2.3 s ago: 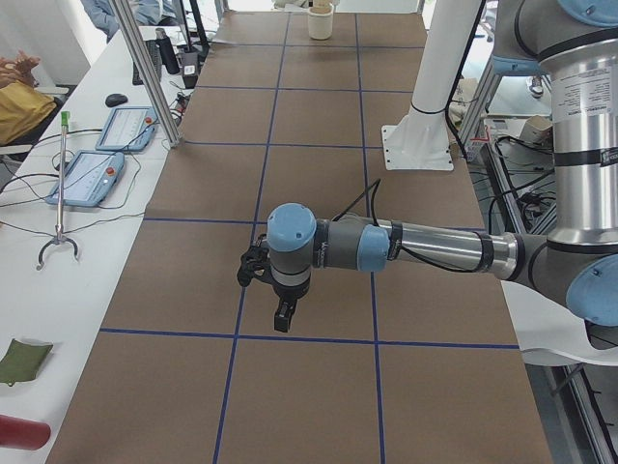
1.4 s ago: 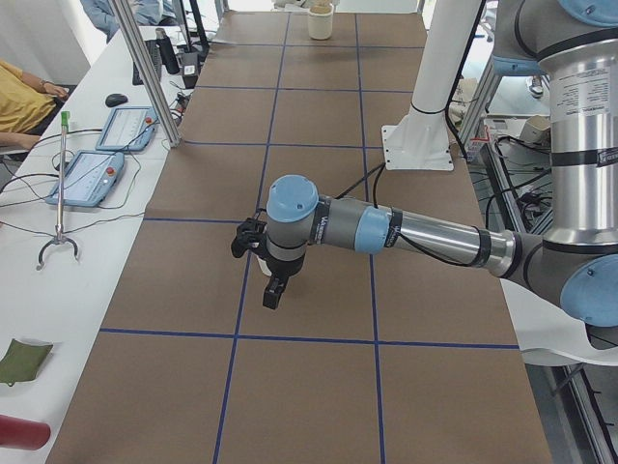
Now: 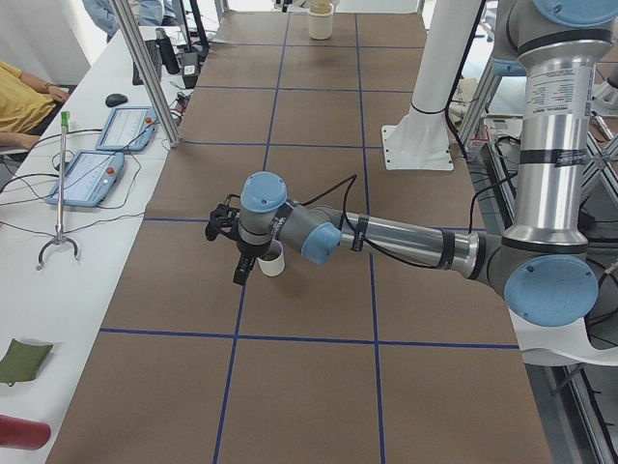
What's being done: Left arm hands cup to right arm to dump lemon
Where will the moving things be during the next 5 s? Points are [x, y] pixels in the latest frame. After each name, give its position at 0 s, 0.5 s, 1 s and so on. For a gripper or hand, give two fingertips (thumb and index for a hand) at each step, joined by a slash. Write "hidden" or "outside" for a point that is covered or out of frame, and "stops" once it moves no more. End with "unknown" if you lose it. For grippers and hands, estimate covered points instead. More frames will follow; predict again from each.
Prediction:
white cup: [271, 259] [271, 259] [271, 259] [271, 259] [266, 241] [260, 220] [248, 178] [235, 131] [234, 105] [242, 93] [249, 84]
person's left hand: [62, 96]/[69, 99] [62, 96]/[69, 99] [52, 85]/[60, 86] [40, 72]/[50, 72] [49, 81]/[58, 82] [62, 93]/[69, 97] stops
person's right hand: [36, 138]/[42, 142] [36, 138]/[42, 142] [35, 107]/[42, 107] [34, 71]/[42, 67] [35, 98]/[42, 97] [36, 135]/[41, 138] [36, 140]/[41, 144] stops
robot's left gripper: [242, 280]/[254, 251] [255, 274]/[263, 247] [262, 272]/[268, 248] [265, 266]/[267, 259] [268, 259]/[268, 258] [259, 230]/[259, 229] [243, 172]/[243, 171] [236, 128]/[236, 127] [243, 105]/[242, 104] [250, 94]/[249, 93] [258, 89]/[257, 88]
robot's right gripper: [284, 14]/[278, 7] [286, 19]/[280, 12] [286, 20]/[280, 12] [286, 20]/[280, 12] [285, 19]/[279, 12] [277, 19]/[268, 11] [267, 29]/[256, 20] [258, 58]/[245, 44] [260, 73]/[247, 56] [269, 80]/[257, 63] [272, 84]/[261, 65]

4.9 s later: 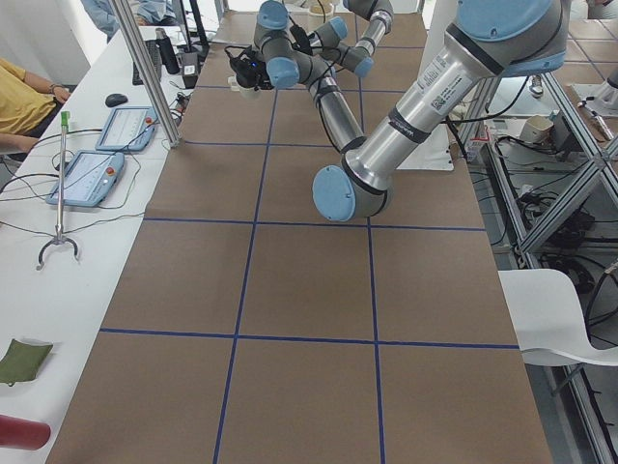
white cup: [247, 85] [255, 81] [258, 76] [261, 71] [263, 70] [263, 68] [264, 68] [264, 68] [264, 68] hidden hidden
person's left hand: [64, 96]/[71, 100] [64, 96]/[71, 100] [64, 96]/[71, 100] [66, 94]/[73, 96] [82, 79]/[93, 73] [82, 80]/[91, 74] [81, 81]/[89, 75] [79, 81]/[87, 76] [77, 83]/[84, 79] [74, 86]/[80, 83] [73, 86]/[79, 83]
person's right hand: [36, 140]/[41, 144] [36, 140]/[41, 144] [36, 140]/[41, 144] [38, 137]/[43, 140] [53, 117]/[62, 115] [53, 118]/[61, 116] [52, 117]/[60, 115] [50, 113]/[59, 110] [53, 108]/[62, 107] [67, 102]/[74, 106] [70, 102]/[77, 106]
robot's left gripper: [256, 90]/[255, 89] [264, 86]/[263, 85] [268, 81]/[268, 80] [270, 77]/[270, 76] [272, 76]/[272, 75] [273, 76]/[272, 75] [274, 74]/[273, 73] [274, 75]/[273, 73] [277, 83]/[267, 66] [264, 113]/[255, 89] [247, 173]/[249, 149]
robot's right gripper: [272, 83]/[260, 65] [273, 85]/[261, 66] [273, 85]/[262, 66] [273, 85]/[262, 65] [273, 84]/[261, 65] [272, 83]/[261, 63] [272, 83]/[261, 63] [270, 83]/[260, 65] [270, 82]/[260, 64] [272, 77]/[263, 62] [269, 71]/[261, 58]

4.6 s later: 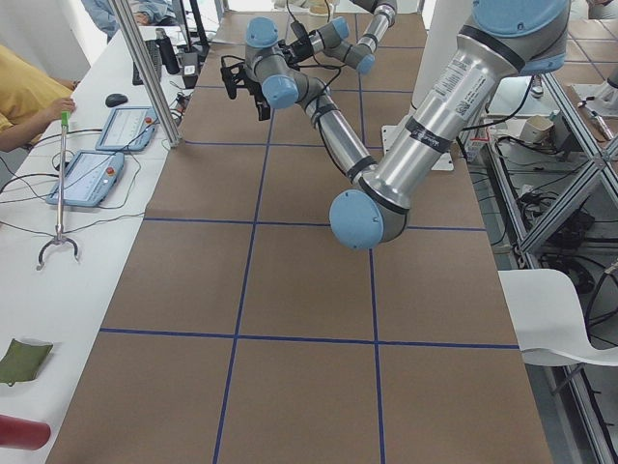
white cup: hidden hidden [271, 26] [283, 20] [300, 12] [311, 7] [315, 5] stops
person's left hand: [73, 86]/[79, 83] [73, 86]/[79, 84] [72, 87]/[78, 84] [53, 65]/[57, 59] [27, 35]/[26, 25] [27, 21]/[22, 7] [59, 30]/[55, 12] [70, 50]/[69, 36] [73, 76]/[77, 69] [75, 91]/[82, 88] [76, 93]/[85, 90]
robot's left gripper: [261, 120]/[253, 97] [244, 182]/[248, 158] [226, 237]/[241, 213] [221, 259]/[239, 235] [226, 266]/[244, 241] [227, 266]/[245, 241] [227, 265]/[245, 240] stops
robot's right gripper: [272, 77]/[264, 62] [268, 70]/[261, 57] [275, 51]/[269, 41] [292, 31]/[288, 24] [308, 22]/[304, 19] [319, 14]/[316, 16] [323, 6]/[321, 13] outside/[326, 8] outside/[325, 8] outside/[324, 5] outside

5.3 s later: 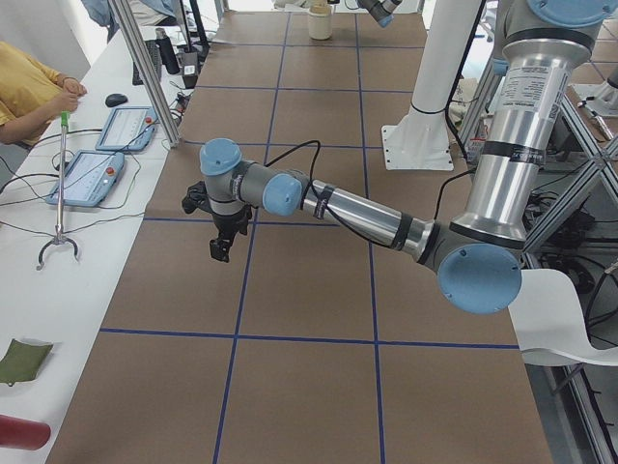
person's left hand: [77, 94]/[86, 92] [78, 94]/[87, 92] [78, 95]/[88, 92] [77, 95]/[87, 92] [77, 95]/[87, 92] [77, 94]/[87, 91] [78, 93]/[88, 90] [78, 93]/[87, 91] [77, 94]/[86, 92] [85, 53]/[89, 47] [86, 47]/[89, 40]
person's right hand: [73, 96]/[79, 102] [75, 95]/[81, 101] [72, 90]/[78, 93] [62, 73]/[66, 71] [52, 56]/[54, 49] [54, 57]/[57, 50] [72, 82]/[81, 82] [77, 93]/[86, 96] [76, 99]/[83, 103] stops
robot's right gripper: outside outside outside outside outside outside/[325, 2] outside/[326, 6] [332, 3]/[328, 9] [335, 8]/[329, 7] [333, 12]/[327, 8] [324, 16]/[318, 13]

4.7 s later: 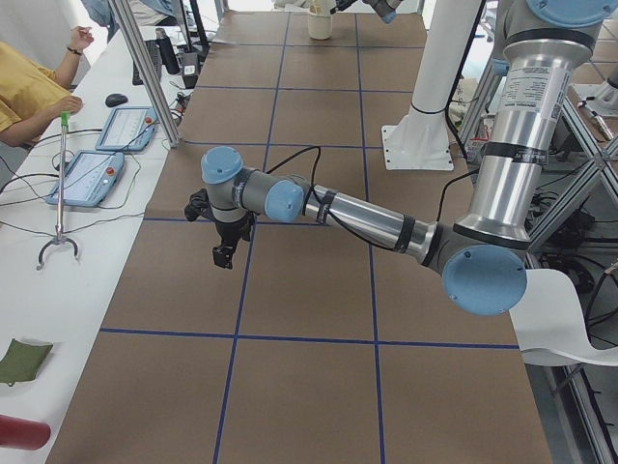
white cup: [320, 6] [312, 4] [304, 2] [297, 1] hidden hidden hidden [238, 14] hidden hidden hidden
person's left hand: [89, 36]/[91, 28] [84, 55]/[88, 49] [79, 74]/[85, 69] [74, 91]/[83, 87] stops
robot's left gripper: [229, 267]/[246, 242] [230, 269]/[247, 244] [230, 268]/[247, 243] [230, 268]/[246, 243] [229, 267]/[246, 242] [229, 266]/[245, 241] [228, 266]/[245, 241] [226, 257]/[244, 232] [218, 217]/[231, 193] [227, 160]/[233, 137] [230, 128]/[228, 103]
robot's right gripper: [330, 14]/[323, 10] [321, 16]/[315, 13] [318, 10]/[313, 8] [299, 3]/[297, 2] outside [271, 1]/outside [257, 6]/outside [249, 21]/[244, 13] [244, 46]/[236, 35] [243, 68]/[235, 56] [241, 89]/[234, 76]

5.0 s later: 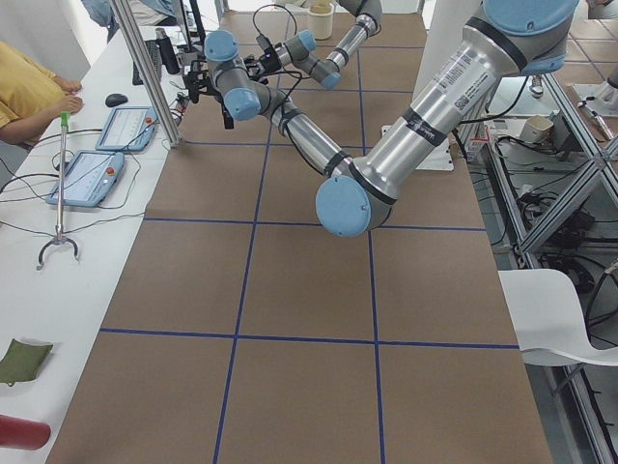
robot's left gripper: [230, 128]/[228, 103] [240, 111]/[234, 87] [247, 103]/[241, 81] [250, 100]/[247, 87] [252, 99]/[250, 91] [252, 99]/[250, 92] stops
robot's right gripper: [241, 89]/[234, 76] [245, 98]/[238, 85] [250, 105]/[241, 88] [252, 107]/[243, 89] [252, 106]/[243, 88] [254, 106]/[245, 89] [258, 107]/[249, 90] stops

